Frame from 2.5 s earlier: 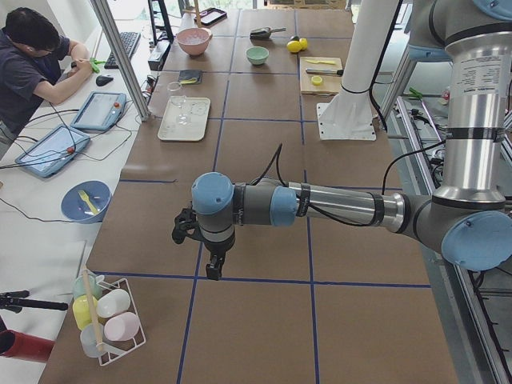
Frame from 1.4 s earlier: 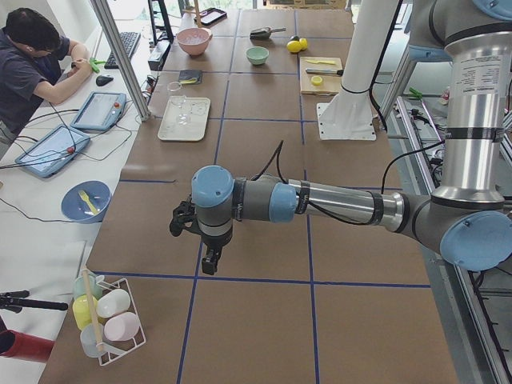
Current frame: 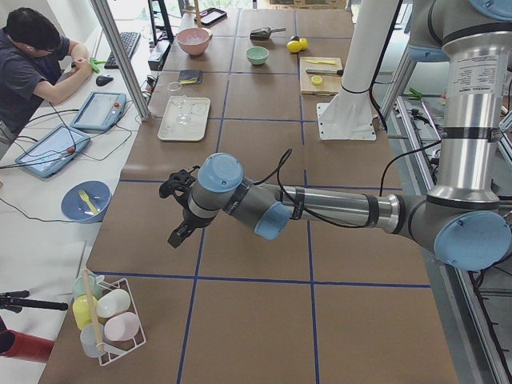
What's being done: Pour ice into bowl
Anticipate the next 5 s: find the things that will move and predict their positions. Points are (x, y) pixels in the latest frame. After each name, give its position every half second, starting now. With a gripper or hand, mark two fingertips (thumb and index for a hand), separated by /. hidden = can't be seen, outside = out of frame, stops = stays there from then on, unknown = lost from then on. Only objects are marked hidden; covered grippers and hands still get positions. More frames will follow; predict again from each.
green bowl: (257, 55) (257, 55) (257, 55) (257, 55) (256, 56) (254, 58) (251, 60) (248, 83) (250, 102) (254, 112) (254, 113)
robot's left gripper: (177, 243)/(199, 222) (184, 251)/(204, 230) (196, 266)/(213, 241) (201, 269)/(216, 244) (200, 268)/(216, 243) (200, 269)/(216, 244) stops
robot's right gripper: (255, 3)/outside (253, 9)/(250, 3) (255, 29)/(252, 22) (258, 50)/(256, 42) (259, 54)/(257, 48) (257, 52)/(256, 52) (251, 55)/(251, 54) (248, 74)/(248, 74) (251, 99)/(251, 99) (255, 105)/(255, 105) (255, 106)/(255, 106)

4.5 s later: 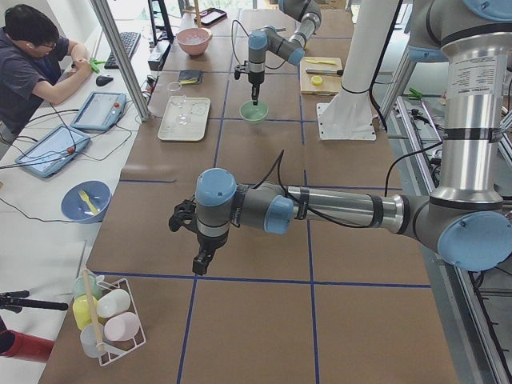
robot's left gripper: (203, 271)/(218, 246) (204, 271)/(219, 246) (204, 271)/(219, 246) (200, 266)/(216, 241) (196, 252)/(214, 229) (191, 234)/(211, 213) (205, 225)/(217, 206) (223, 215)/(228, 202) (233, 213)/(236, 202) (234, 213)/(237, 201) (227, 203)/(232, 184)
robot's right gripper: (255, 106)/(255, 105) (255, 106)/(255, 106) (252, 106)/(253, 100) (232, 83)/(233, 74) (221, 47)/(219, 39) (232, 25)/(229, 18) (242, 19)/(240, 12) (245, 17)/(243, 10) stops

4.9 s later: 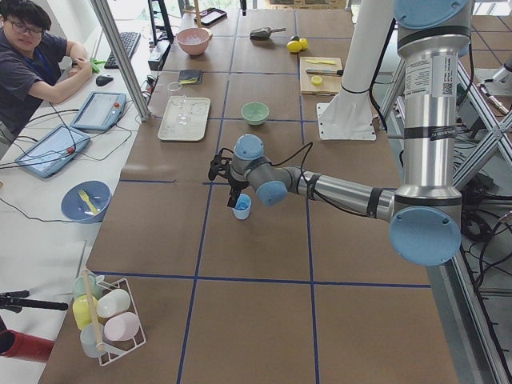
light blue cup: (241, 206) (241, 206) (241, 206) (241, 206) (241, 206) (241, 206) (241, 206) (241, 206) (241, 203) (242, 191) (242, 177)
hand on the left: (78, 61)/(73, 63) (78, 61)/(73, 63) (78, 61)/(73, 63) (78, 61)/(73, 62) (72, 57)/(69, 57) (33, 46)/(39, 48) (36, 45)/(43, 46) stops
hand on the right: (73, 68)/(69, 74) (71, 68)/(66, 75) (70, 69)/(64, 75) (68, 68)/(62, 75) (64, 67)/(62, 75) stops
robot's left gripper: (229, 202)/(234, 184) (220, 208)/(224, 185) (225, 202)/(227, 180) (233, 204)/(234, 184) (235, 211)/(236, 192) (236, 213)/(237, 194) (237, 214)/(238, 196) (238, 219)/(238, 201) (236, 217)/(237, 200) (235, 208)/(236, 194) (236, 182)/(240, 170)

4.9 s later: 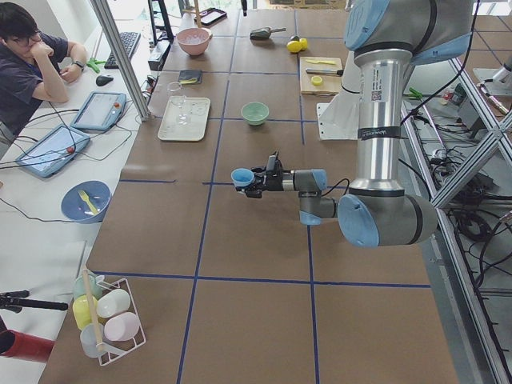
light blue cup: (242, 180) (242, 153) (241, 126) (241, 107) (244, 109) (248, 111) (250, 110) (251, 109) (253, 108) (247, 105) (240, 100)
hand on the left: (38, 45)/(46, 46) (38, 45)/(46, 46) (38, 45)/(46, 46) (37, 45)/(45, 44) (31, 40)/(39, 39) (25, 36)/(33, 34) (23, 35)/(29, 31) (23, 34)/(27, 28) (22, 33)/(25, 25) (29, 35)/(31, 26) (38, 37)/(39, 27)
robot's left gripper: (236, 186)/(240, 174) (235, 150)/(241, 140) (233, 128)/(240, 122) (232, 106)/(238, 105) (236, 102)/(241, 107) (241, 101)/(244, 112) (244, 103)/(246, 116) (247, 102)/(248, 115) (247, 100)/(249, 114) (246, 98)/(247, 112) (234, 92)/(237, 103)
robot's right gripper: (246, 17)/(245, 10) (247, 17)/(246, 10) (250, 16)/(249, 9) (251, 15)/(250, 8) (251, 14)/(251, 7) stops

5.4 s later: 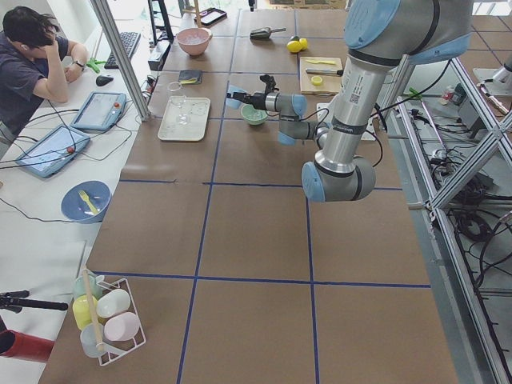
light blue cup: (235, 97) (235, 106) (233, 129) (231, 161) (229, 190) (229, 203) (231, 204) (234, 205) (239, 208) stops
hand on the left: (44, 38)/(46, 27) (47, 44)/(57, 35) (48, 43)/(61, 38) stops
robot's left gripper: (227, 95)/(235, 99) (227, 110)/(236, 105) (225, 147)/(232, 137) (222, 187)/(228, 175) (222, 207)/(226, 194) (223, 215)/(227, 201) (225, 213)/(229, 199) (230, 215)/(233, 201) (234, 216)/(237, 203) (235, 216)/(239, 203) (236, 217)/(240, 199)

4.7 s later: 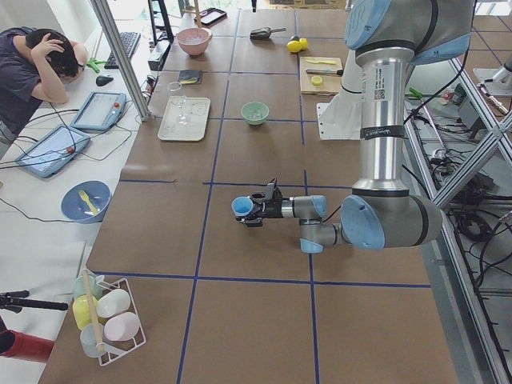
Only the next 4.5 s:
robot's left gripper: (236, 218)/(241, 201) (235, 216)/(239, 197) (233, 205)/(237, 186) (227, 190)/(235, 173) (199, 186)/(214, 175) (174, 199)/(193, 190) (178, 236)/(194, 218) (215, 277)/(221, 248) (225, 280)/(229, 251) (223, 280)/(227, 251)
robot's right gripper: (255, 13)/(256, 6) (255, 13)/(255, 6) (254, 13)/(255, 6) (254, 13)/(255, 6) (254, 13)/(255, 6) (255, 13)/(255, 6) (254, 13)/(255, 6) (251, 12)/(251, 5) (246, 20)/(242, 14) (247, 38)/(244, 32)

